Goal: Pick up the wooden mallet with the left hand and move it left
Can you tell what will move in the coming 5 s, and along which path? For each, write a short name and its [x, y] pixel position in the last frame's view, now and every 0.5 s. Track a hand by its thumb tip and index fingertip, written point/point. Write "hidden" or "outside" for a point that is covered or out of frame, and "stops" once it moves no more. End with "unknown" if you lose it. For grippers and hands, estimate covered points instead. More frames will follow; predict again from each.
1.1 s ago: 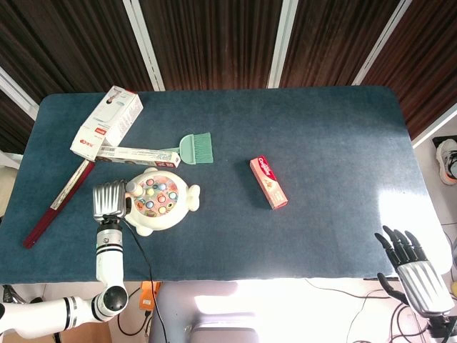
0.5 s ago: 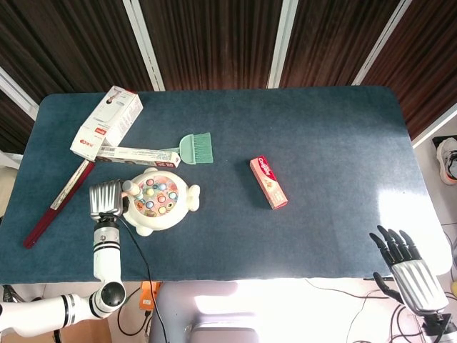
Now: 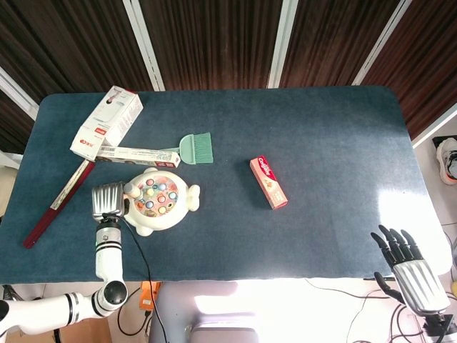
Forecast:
small wooden toy mallet: [126, 193] [134, 190] [144, 186] [144, 188] [145, 190] [120, 201] [100, 212] [99, 219] [98, 222] stops
left robot hand: [126, 200]/[121, 189] [133, 196]/[129, 186] [142, 193]/[138, 182] [142, 194]/[139, 184] [143, 196]/[139, 186] [118, 207]/[114, 196] [98, 219]/[93, 206] [97, 226]/[92, 212] stops

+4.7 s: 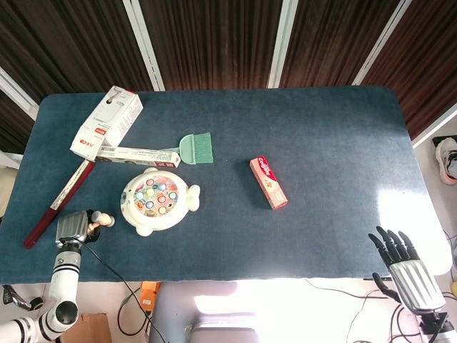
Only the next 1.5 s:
left robot hand: [96, 228]/[91, 214] [96, 228]/[91, 213] [101, 233]/[95, 211] [105, 236]/[98, 208]

